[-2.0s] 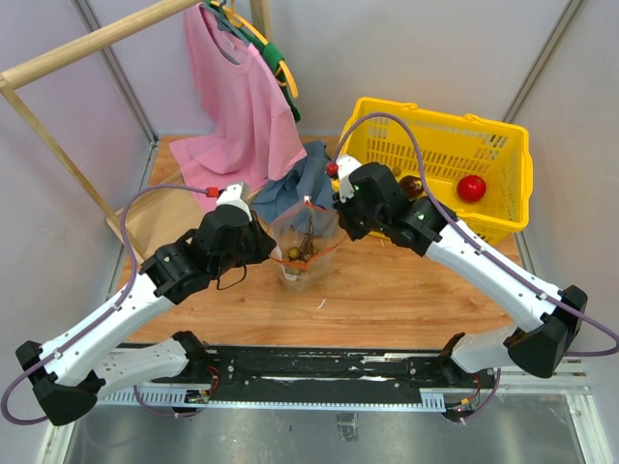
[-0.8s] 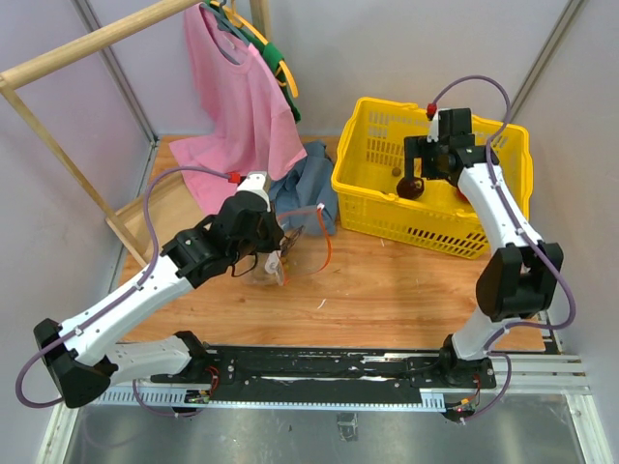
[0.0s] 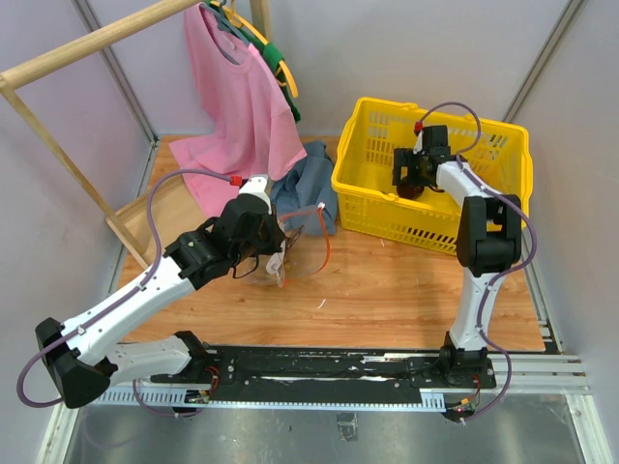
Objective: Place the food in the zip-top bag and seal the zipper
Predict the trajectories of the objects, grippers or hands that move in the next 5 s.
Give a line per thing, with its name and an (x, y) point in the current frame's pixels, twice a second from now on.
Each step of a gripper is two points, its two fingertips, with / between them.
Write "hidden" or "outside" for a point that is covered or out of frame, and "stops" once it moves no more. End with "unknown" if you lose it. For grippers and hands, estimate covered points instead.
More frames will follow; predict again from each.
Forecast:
dark purple fruit: (410, 188) (409, 188) (412, 180) (407, 171) (355, 204) (312, 237) (302, 249) (300, 251) stops
bunch of tan longans: (277, 259) (277, 260) (277, 262) (277, 262) (275, 264) (273, 268) (273, 274) (271, 273) (269, 271) (269, 271) (282, 270)
robot's right gripper: (394, 182)/(423, 183) (394, 188)/(416, 189) (400, 180)/(423, 181) (401, 164)/(427, 162) (335, 214)/(356, 197) (295, 247)/(310, 224) (292, 252)/(310, 227) (299, 244)/(321, 216) (336, 207)/(364, 185) (322, 247)/(340, 237) (322, 252)/(322, 251)

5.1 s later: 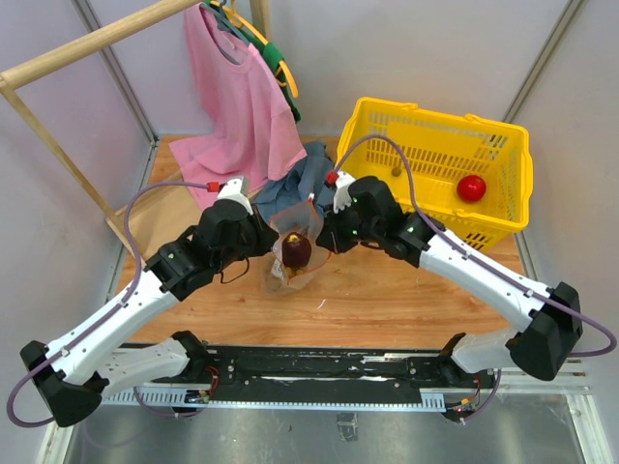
dark purple fruit: (296, 250) (291, 248) (286, 246) stops
red apple: (471, 188) (471, 188) (471, 188) (471, 188) hidden (471, 188) (470, 188) (466, 186) (466, 186) (463, 181) (445, 168)
bunch of tan longans: (287, 270) (292, 266) (295, 263) (294, 260) stops
robot's right gripper: (317, 242)/(317, 242) (325, 227)/(325, 227) (331, 228)/(333, 227) (333, 215)/(353, 200) (414, 174)/(448, 167) (451, 178)/(487, 180) (454, 185)/(487, 188) (452, 181)/(484, 184) (455, 182)/(481, 185) (453, 174)/(480, 179) (442, 157)/(472, 160)

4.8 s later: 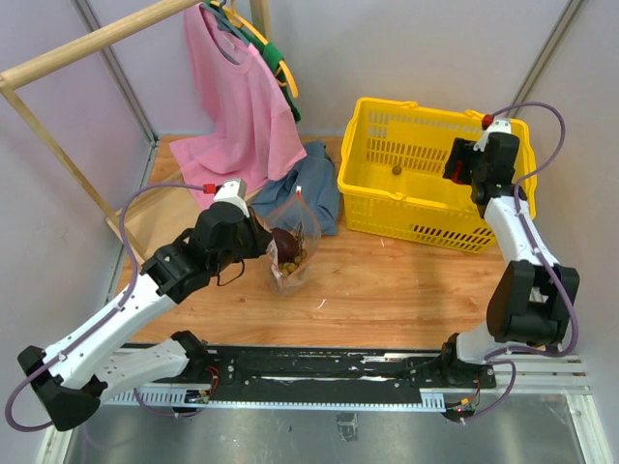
dark purple fruit: (282, 245) (285, 243) (286, 244) (287, 246) (285, 244) (283, 244) (285, 244) (286, 244) (286, 240) (303, 235) (290, 239)
red apple: (461, 171) (412, 162) (357, 191) (299, 228) (302, 241) (306, 251) (301, 255) (295, 258) (294, 255) (300, 256) (292, 257)
bunch of tan longans: (291, 259) (293, 257) (293, 260) (292, 264) (286, 269) (281, 274) (289, 266) (299, 257) (301, 254) (317, 246) (309, 243)
robot's right gripper: (449, 164)/(477, 168) (405, 156)/(435, 152) (319, 212)/(339, 189) (288, 242)/(304, 216) (293, 240)/(315, 209) (313, 231)/(334, 212) (318, 224)/(318, 223) (332, 215)/(332, 214) (326, 216)/(327, 215) (322, 209)/(323, 209) (332, 206)/(349, 192)

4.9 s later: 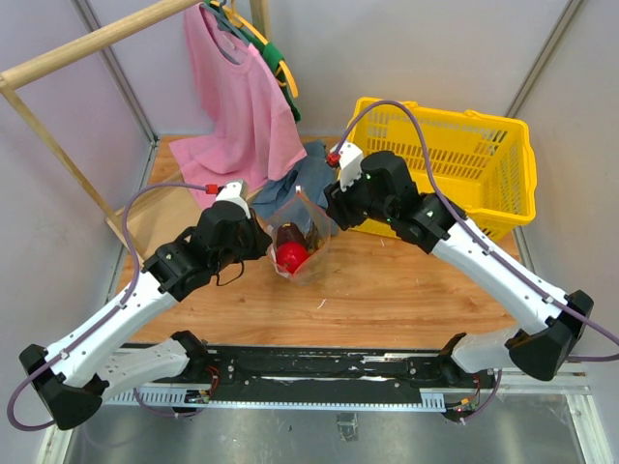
bunch of purple grapes: hidden hidden (439, 229) (439, 229) (440, 229) (441, 227) (437, 192) (421, 165) (375, 169) (318, 210) (294, 239)
robot's right gripper: (328, 210)/(341, 200) (393, 177)/(423, 167) (432, 183)/(466, 181) (434, 217)/(465, 218) (433, 226)/(457, 226) (439, 222)/(440, 222) (437, 184)/(439, 185) (425, 155)/(427, 155) (384, 152)/(385, 152) (320, 199)/(320, 197) (290, 232)/(290, 231)

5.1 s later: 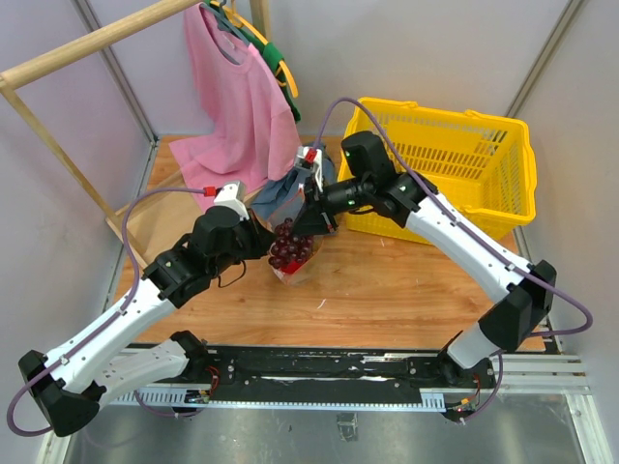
bunch of purple grapes: (291, 245) (308, 240) (315, 239) (316, 239) stops
robot's right gripper: (290, 233)/(290, 232) (298, 219)/(302, 210) (309, 208)/(322, 189) (333, 242)/(345, 233) (324, 218)/(324, 217) (329, 220)/(331, 219) (344, 196)/(363, 183) (420, 181)/(452, 174) (446, 211)/(480, 208) (447, 237)/(479, 236) (439, 243)/(465, 244)

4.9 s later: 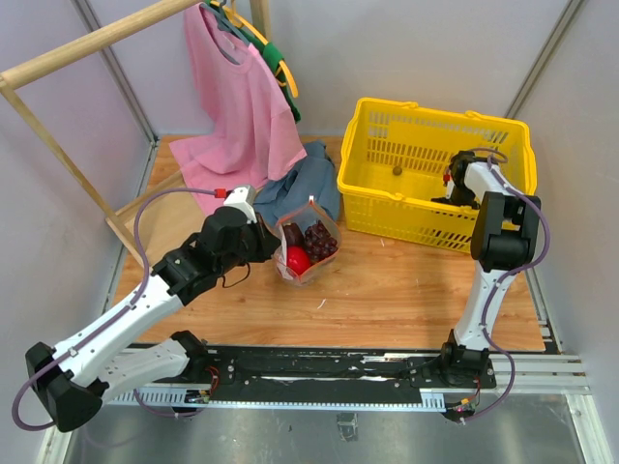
clear zip-top bag: (307, 242) (307, 242) (308, 242) (308, 242) (308, 242) (308, 242) (308, 242) (310, 243) (317, 243) (313, 261) (313, 264)
dark purple fruit: (292, 238) (293, 238) (293, 238) (293, 238) (292, 237) (292, 237) (292, 238) (292, 239) hidden (293, 278) (294, 278)
red apple: (296, 261) (297, 260) (297, 260) (297, 260) (296, 260) (296, 260) (296, 261) (302, 262) (317, 266) (327, 284) (328, 286)
bunch of purple grapes: (320, 242) (321, 242) (321, 242) (321, 242) (321, 242) (321, 242) (322, 242) (323, 241) (325, 239) (325, 251) (324, 254)
small reddish-brown fruit: hidden hidden hidden (425, 194) (368, 207) (325, 223) (307, 231) (297, 236) hidden hidden hidden
robot's left gripper: (278, 240)/(279, 240) (280, 240)/(280, 240) (279, 240)/(280, 240) (279, 238)/(279, 238) (278, 236)/(278, 236) (279, 236)/(279, 236) (280, 237)/(280, 237) (280, 237)/(281, 237) (287, 241)/(288, 241) (322, 258)/(322, 258) (289, 245)/(309, 246)
robot's right gripper: (439, 243)/(465, 244) (441, 242)/(459, 243) (435, 219)/(452, 219) (420, 187)/(439, 184) (370, 199)/(386, 188) (302, 235)/(312, 220) (291, 230)/(308, 208) (324, 231)/(346, 213) (337, 225)/(337, 225) (318, 219)/(318, 218) (317, 229)/(318, 228)

